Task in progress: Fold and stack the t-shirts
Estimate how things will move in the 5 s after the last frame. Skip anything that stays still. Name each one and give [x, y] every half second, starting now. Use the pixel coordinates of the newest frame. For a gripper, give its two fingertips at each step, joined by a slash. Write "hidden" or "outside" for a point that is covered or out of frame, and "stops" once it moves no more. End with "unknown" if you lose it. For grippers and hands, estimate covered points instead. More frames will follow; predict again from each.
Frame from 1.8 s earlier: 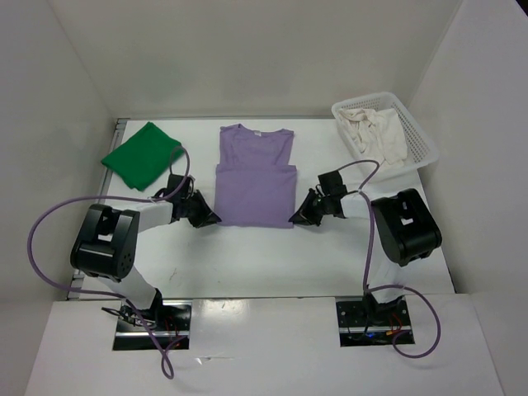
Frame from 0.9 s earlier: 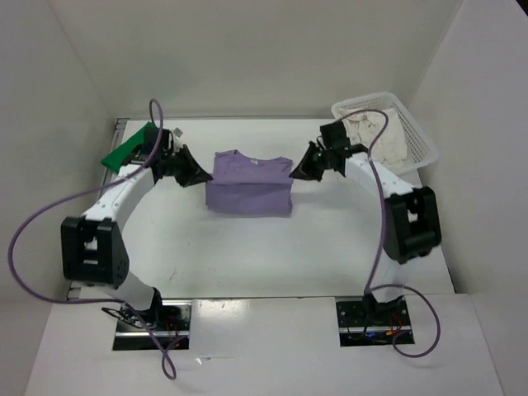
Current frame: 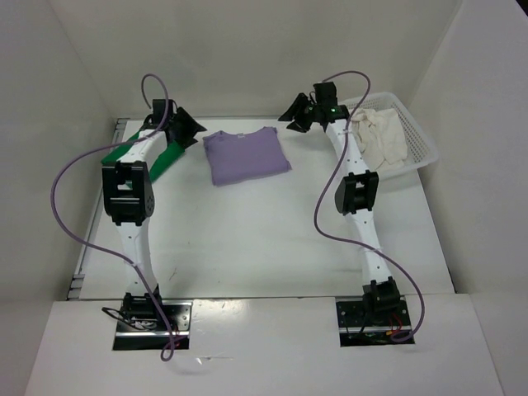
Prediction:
purple t-shirt: [246, 157] [240, 159] [233, 162] [228, 168] [229, 168] [241, 168] [207, 110] [157, 145] [150, 149] stops
robot's left gripper: [196, 140]/[205, 130] [228, 145]/[239, 135] [216, 175]/[227, 163] [187, 170]/[202, 154] [187, 178]/[200, 166] [215, 169]/[215, 168] [199, 98]/[200, 97] [129, 179]/[137, 158] [111, 161]/[120, 137] [213, 190]/[231, 179] [220, 207]/[239, 201]
robot's right gripper: [279, 121]/[286, 127] [270, 136]/[270, 136] [262, 158]/[262, 158] [267, 157]/[269, 159] [276, 93]/[283, 96] [293, 138]/[303, 144] [300, 180]/[309, 185] [297, 182]/[306, 187] [301, 191]/[308, 194] [330, 156]/[330, 156] [369, 136]/[374, 141]

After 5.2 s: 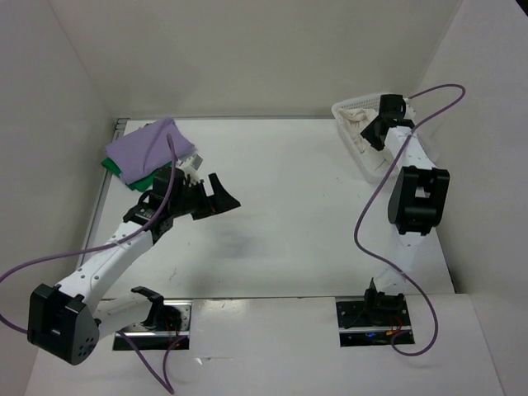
cream t-shirt: [378, 136] [378, 136] [378, 136] [375, 137] [376, 134] [379, 124] [325, 188] [278, 243] stops
robot's left gripper: [220, 209]/[239, 203] [221, 214]/[240, 208] [220, 212]/[239, 207] [221, 213]/[240, 208] [221, 215]/[240, 209] [223, 206]/[241, 201] [197, 187]/[214, 174] [192, 187]/[212, 176] [221, 241]/[234, 240] [209, 264]/[223, 256] [223, 258]/[227, 256]
robot's right gripper: [365, 138]/[372, 144] [369, 119]/[375, 126] [353, 134]/[357, 141] [356, 140]/[358, 149] [355, 139]/[355, 139] [383, 84]/[383, 84] [320, 87]/[320, 87] [317, 190]/[321, 193] [313, 227]/[314, 228] [304, 232]/[308, 234] [303, 231]/[307, 234]

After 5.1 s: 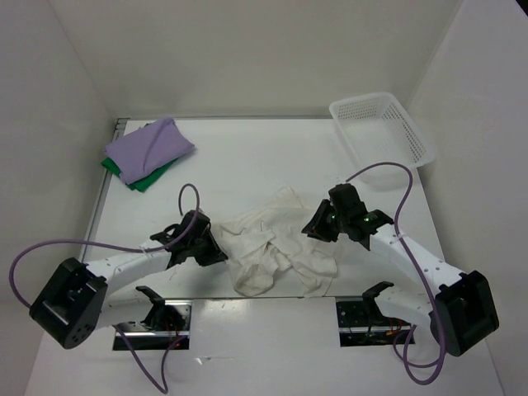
cream t-shirt: [278, 243] [272, 237] [267, 234] [267, 234] [267, 225] [268, 216] [266, 209] [257, 214] stops
robot's left gripper: [226, 257]/[226, 257] [216, 199]/[216, 199] [210, 193]/[210, 193] [214, 188]/[214, 188] [188, 122]/[188, 122] [92, 105]/[92, 105] [197, 216]/[197, 216] [169, 171]/[187, 162] [247, 216]/[268, 223] [257, 221]/[272, 233] [261, 222]/[269, 229]
robot's right gripper: [303, 231]/[307, 234] [301, 232]/[311, 238] [307, 237]/[318, 244] [297, 266]/[300, 267] [289, 166]/[289, 166] [337, 93]/[337, 93] [261, 109]/[269, 114] [311, 147]/[311, 147] [318, 214]/[320, 215] [331, 203]/[332, 204] [330, 205]/[332, 207]

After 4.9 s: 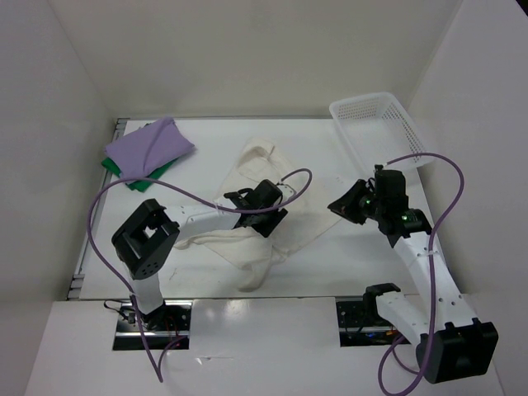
cream t-shirt: [257, 214] [257, 214] [257, 213] [257, 213] [257, 213] [251, 210] [246, 206] [244, 204] [257, 188] [257, 188] [253, 187]
robot's left gripper: [259, 220]/[270, 230] [262, 224]/[268, 229] [264, 228]/[269, 233] [263, 228]/[270, 235] [263, 219]/[263, 219] [193, 149]/[193, 149] [172, 151]/[190, 146] [178, 198]/[196, 191] [175, 204]/[193, 195] [190, 202]/[190, 202] [178, 180]/[190, 174]
robot's right gripper: [330, 206]/[332, 207] [331, 205]/[333, 207] [330, 205]/[333, 207] [330, 204]/[334, 208] [329, 204]/[333, 208] [320, 226]/[320, 226] [309, 231]/[318, 239] [300, 182]/[300, 182] [315, 170]/[317, 171] [316, 215]/[325, 222] [316, 215]/[326, 223]

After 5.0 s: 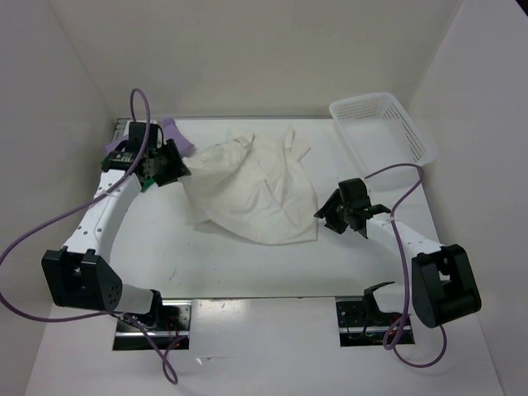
cream t-shirt: [253, 186] [249, 191] [249, 191] [244, 183] [246, 194] [246, 196] [246, 199] [246, 202] [246, 201] [248, 191] [249, 188]
robot's left gripper: [178, 180]/[190, 174] [179, 194]/[200, 185] [184, 204]/[184, 204] [170, 174]/[170, 174] [186, 198]/[202, 195] [160, 218]/[177, 206] [179, 206]/[181, 203] [180, 213]/[180, 213] [197, 199]/[197, 199] [182, 188]/[196, 175] [183, 208]/[188, 202]
robot's right gripper: [316, 215]/[326, 223] [315, 217]/[326, 226] [313, 227]/[313, 227] [324, 189]/[324, 189] [325, 211]/[325, 211] [321, 210]/[321, 210] [319, 209]/[319, 209] [317, 209]/[317, 209] [316, 202]/[316, 202] stops

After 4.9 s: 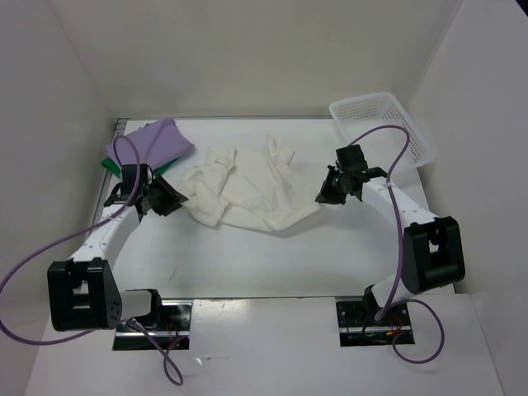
cream t-shirt: [249, 188] [249, 188] [246, 192] [239, 199] [235, 204] [234, 204] [237, 191] stops
robot's left gripper: [181, 204]/[186, 198] [185, 211]/[191, 204] [186, 202]/[186, 202] [162, 236]/[177, 224] [179, 203]/[195, 194] [195, 178]/[195, 178] [186, 159]/[205, 148] [199, 202]/[215, 196] [189, 207]/[205, 201] [256, 208]/[274, 210] [251, 223]/[269, 223]
robot's right gripper: [317, 200]/[317, 200] [316, 198]/[316, 198] [316, 201]/[316, 201] [316, 207]/[316, 207] [320, 209]/[320, 209] [320, 213]/[320, 213] [316, 224]/[323, 228] [326, 214]/[334, 221] [296, 202]/[306, 205] [331, 198]/[340, 204] [335, 218]/[342, 224]

